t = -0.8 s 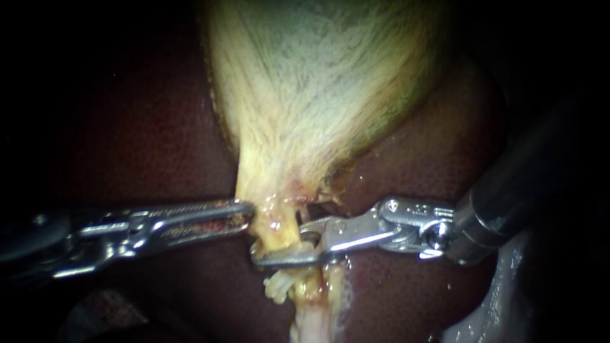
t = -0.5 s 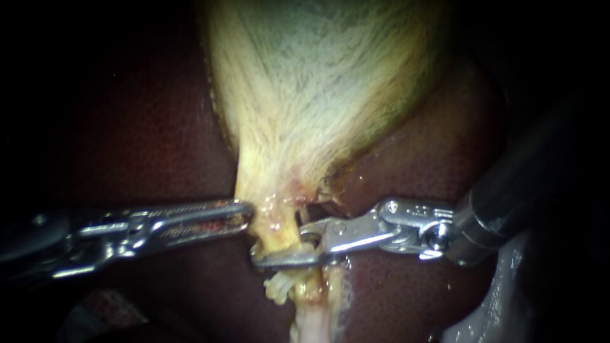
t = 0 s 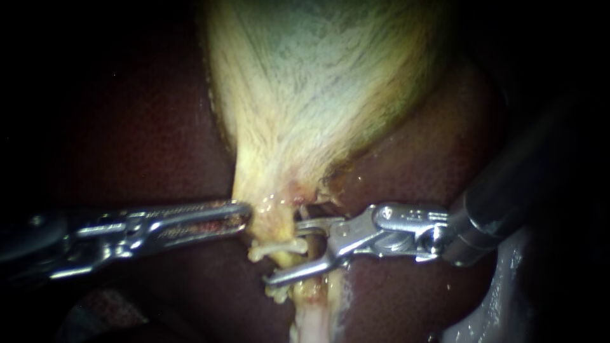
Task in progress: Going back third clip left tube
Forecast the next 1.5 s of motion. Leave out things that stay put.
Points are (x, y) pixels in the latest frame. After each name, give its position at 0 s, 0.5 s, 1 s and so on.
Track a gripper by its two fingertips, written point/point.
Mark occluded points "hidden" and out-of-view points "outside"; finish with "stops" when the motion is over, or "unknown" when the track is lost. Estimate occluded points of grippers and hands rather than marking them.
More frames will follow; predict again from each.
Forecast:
white surgical clip: (277, 249) (276, 250) (278, 248) (290, 244)
left gripper: (250, 210)/(245, 225) (248, 209)/(243, 225) (251, 208)/(246, 223) (271, 205)/(265, 221)
right gripper: (271, 229)/(266, 282) (310, 225)/(312, 277) (347, 204)/(352, 260) (361, 190)/(365, 251)

